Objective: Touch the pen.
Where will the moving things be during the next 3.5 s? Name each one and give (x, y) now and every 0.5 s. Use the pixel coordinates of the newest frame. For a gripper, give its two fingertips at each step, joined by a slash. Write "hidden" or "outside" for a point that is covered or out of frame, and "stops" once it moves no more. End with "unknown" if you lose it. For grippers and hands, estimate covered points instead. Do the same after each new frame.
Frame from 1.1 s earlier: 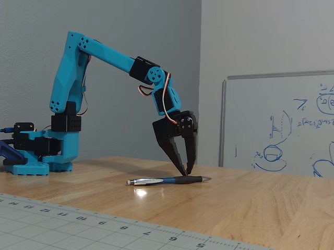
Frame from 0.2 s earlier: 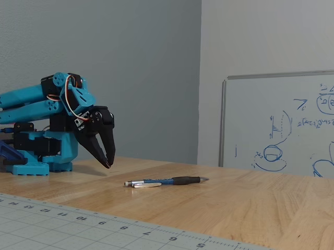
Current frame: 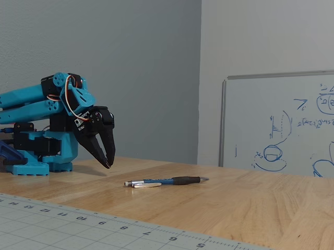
gripper: (111, 167)/(111, 167) (115, 165)/(115, 165) (133, 143)/(133, 143) (174, 149)/(174, 149) (192, 167)/(192, 167) (187, 178)/(187, 178) stops

